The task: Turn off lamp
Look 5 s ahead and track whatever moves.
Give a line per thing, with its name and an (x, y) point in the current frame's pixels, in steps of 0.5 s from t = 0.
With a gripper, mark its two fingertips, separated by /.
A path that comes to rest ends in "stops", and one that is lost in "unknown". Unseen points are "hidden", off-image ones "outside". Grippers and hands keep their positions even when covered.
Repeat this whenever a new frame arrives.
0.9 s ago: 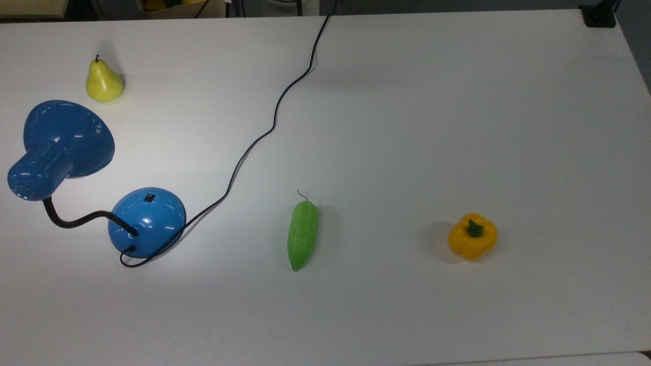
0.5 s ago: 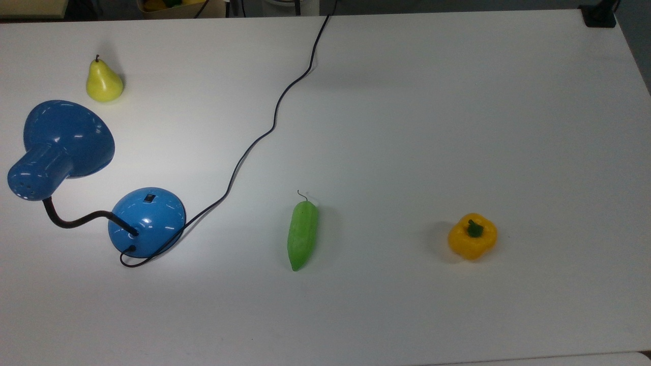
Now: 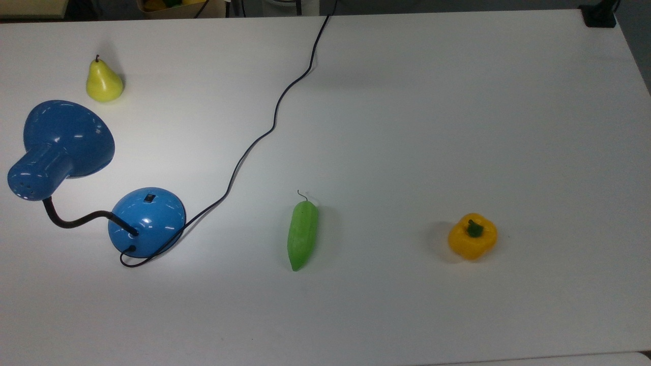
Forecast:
gripper: (239, 12)/(296, 11) (251, 16)/(287, 16) (267, 19)/(272, 18) (271, 19)/(272, 19) (265, 24)/(265, 24) (242, 67)/(242, 67) (214, 105)/(214, 105) (186, 141)/(186, 141) (160, 168)/(160, 168) (149, 185)/(150, 185) (143, 193)/(143, 193)

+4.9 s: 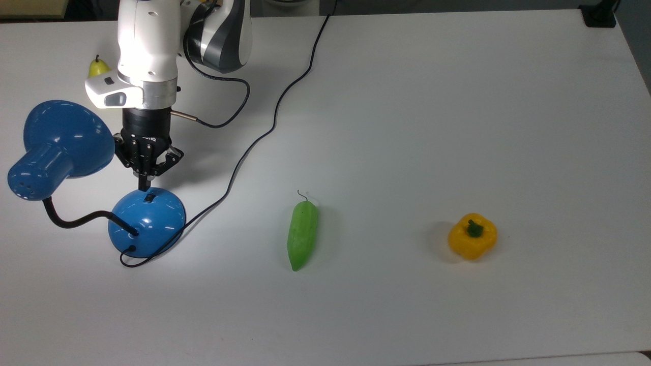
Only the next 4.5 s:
gripper: (145, 189)/(145, 189) (145, 197)/(145, 197) (145, 198)/(146, 198) (146, 198)/(146, 199) (146, 198)/(146, 198) (147, 197)/(147, 197) (164, 164)/(166, 164) (178, 96)/(211, 100) (181, 26)/(231, 32) (233, 15)/(287, 21)

